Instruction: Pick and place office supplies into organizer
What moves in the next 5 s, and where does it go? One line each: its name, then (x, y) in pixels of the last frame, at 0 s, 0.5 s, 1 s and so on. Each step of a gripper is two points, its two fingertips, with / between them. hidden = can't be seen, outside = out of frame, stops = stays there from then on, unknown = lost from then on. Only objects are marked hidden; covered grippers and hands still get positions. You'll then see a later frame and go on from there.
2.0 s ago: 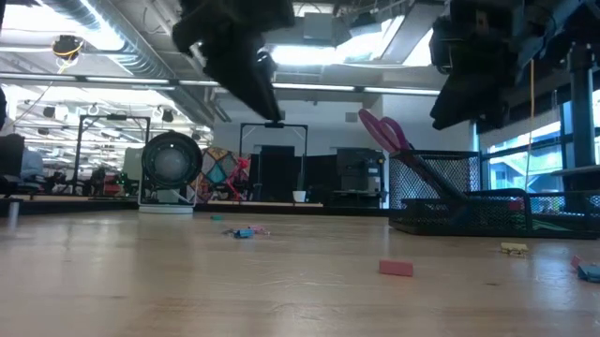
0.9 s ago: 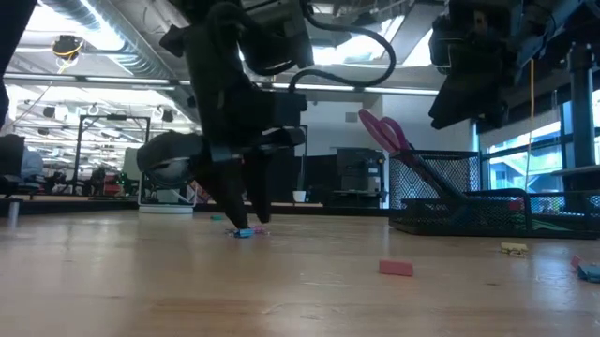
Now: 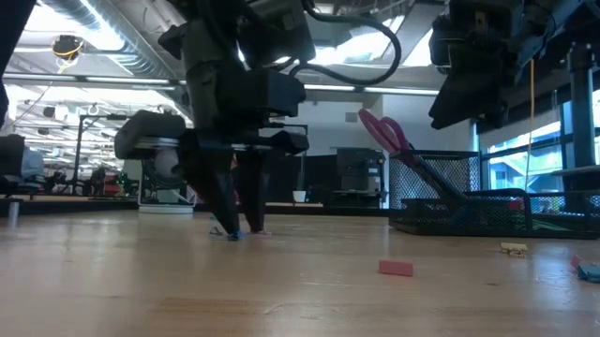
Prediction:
pink binder clip: (259, 231) (259, 230) (259, 230) (259, 230) (259, 230) (260, 230) (259, 230) (292, 199) (409, 112) hidden hidden
robot's left gripper: (247, 237)/(227, 240) (263, 207)/(244, 212) (271, 202)/(252, 209) (273, 204)/(255, 209) (266, 226)/(247, 232) (258, 237)/(241, 242) (251, 240)/(241, 243) (291, 202)/(284, 202) (406, 114)/(407, 113) (431, 141)/(434, 142) (427, 174)/(431, 176)
robot's right gripper: (430, 118)/(432, 127) (430, 118)/(432, 127) (430, 118)/(432, 127) (430, 118)/(432, 127) (430, 119)/(432, 128) (431, 120)/(433, 129) (431, 120)/(433, 129) (433, 121)/(435, 130) (454, 73)/(455, 85) (459, 64)/(460, 75) (464, 72)/(465, 82)

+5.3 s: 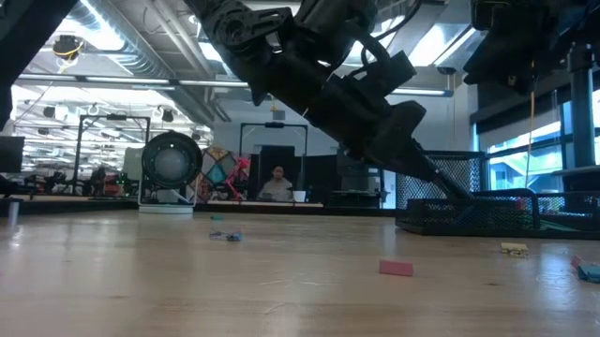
robot's left gripper: (427, 174)/(432, 175) (426, 174)/(432, 175) (426, 174)/(432, 176) (422, 172)/(428, 174) (310, 160)/(308, 161) (220, 153)/(208, 153) (225, 165)/(207, 165) (219, 183)/(200, 182) (226, 204)/(207, 207) (222, 219)/(202, 221) (214, 227)/(199, 228)
robot's right gripper: (464, 72)/(465, 82) (464, 72)/(465, 82) (464, 72)/(464, 82) (465, 72)/(464, 82) (465, 72)/(464, 82) (465, 72)/(463, 82) (451, 80)/(452, 88) (445, 87)/(447, 94) (441, 93)/(444, 100) stops

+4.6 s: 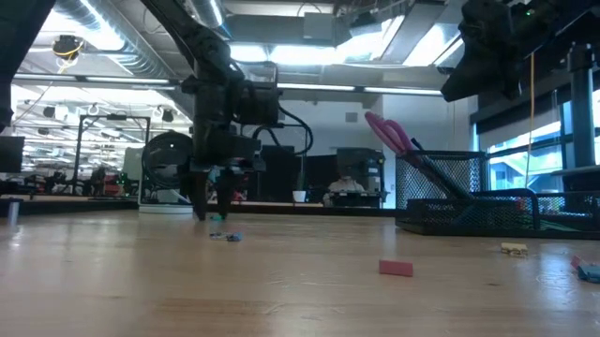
teal binder clip: (217, 218) (215, 218) (214, 218) (215, 218) (280, 148) (385, 88) hidden hidden hidden hidden hidden
robot's left gripper: (218, 225)/(199, 226) (214, 227)/(199, 228) (212, 228)/(202, 229) (214, 223)/(208, 223) (284, 145)/(278, 141) (387, 86)/(385, 84) (425, 93)/(428, 92) (444, 145)/(449, 145) (429, 172)/(434, 174) stops

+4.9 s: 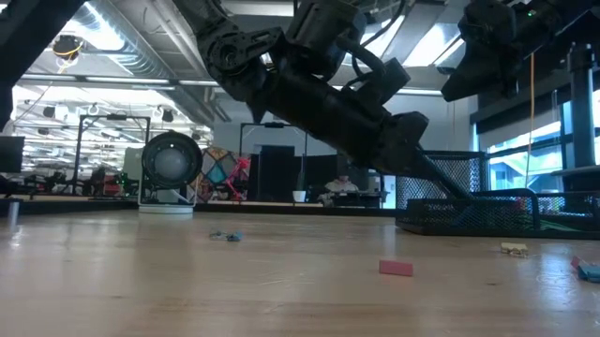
blue binder clip: (231, 238) (231, 238) (231, 238) (231, 238) (229, 237) (228, 237) (229, 237) (231, 237) (262, 206) (338, 169) hidden
blue binder clip: (226, 235) (226, 235) (226, 235) (226, 235) (222, 234) (217, 233) stops
robot's left gripper: (427, 172)/(434, 174) (426, 166)/(434, 168) (317, 142)/(314, 140) (257, 197)/(248, 197) (246, 218)/(236, 218) (240, 238)/(229, 242) (231, 247)/(223, 251) (228, 249)/(223, 251) (243, 226)/(239, 226) (346, 168)/(344, 166) (413, 126)/(415, 125)

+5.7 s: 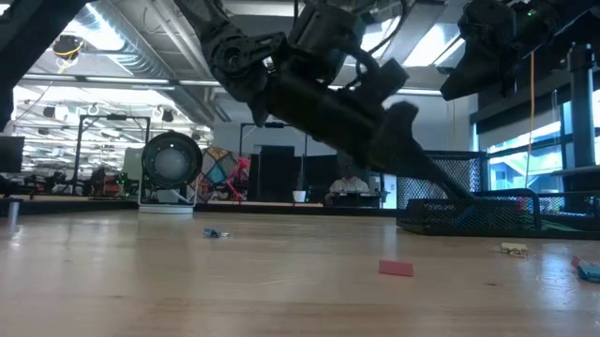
blue binder clip: (215, 233) (215, 233) (215, 233) (215, 233) (215, 233) (215, 233) (215, 233) (211, 233) (214, 232) (244, 226) hidden
robot's left gripper: (438, 173)/(443, 174) (430, 192)/(435, 194) (429, 192)/(436, 194) (407, 181)/(412, 183) (267, 184)/(272, 176) (227, 198)/(241, 192) (198, 240)/(211, 241) (193, 246)/(201, 248) (194, 244)/(198, 246) (256, 218)/(258, 219) (397, 145)/(402, 142)

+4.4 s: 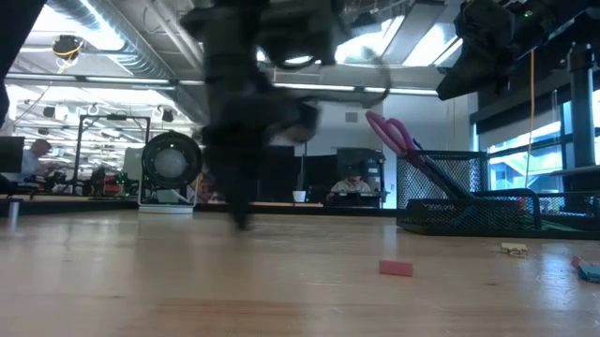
blue binder clip: (244, 226) hidden hidden hidden hidden (443, 190) (443, 190) hidden hidden hidden hidden
robot's left gripper: (232, 229)/(234, 230) (378, 161)/(383, 159) (414, 131)/(419, 128) (438, 163)/(444, 161) (428, 190)/(434, 189) (427, 196)/(435, 194) (430, 196)/(438, 195) (429, 197)/(444, 193) (417, 138)/(428, 129) (306, 90)/(305, 80) (264, 78)/(265, 66)
robot's right gripper: (436, 93)/(438, 98) (435, 92)/(438, 98) (435, 92)/(438, 98) (436, 92)/(438, 98) (436, 92)/(438, 98) (435, 92)/(438, 98) (435, 92)/(438, 98) (436, 92)/(438, 98) (436, 92)/(438, 98) (432, 51)/(431, 60) (513, 83)/(518, 90)

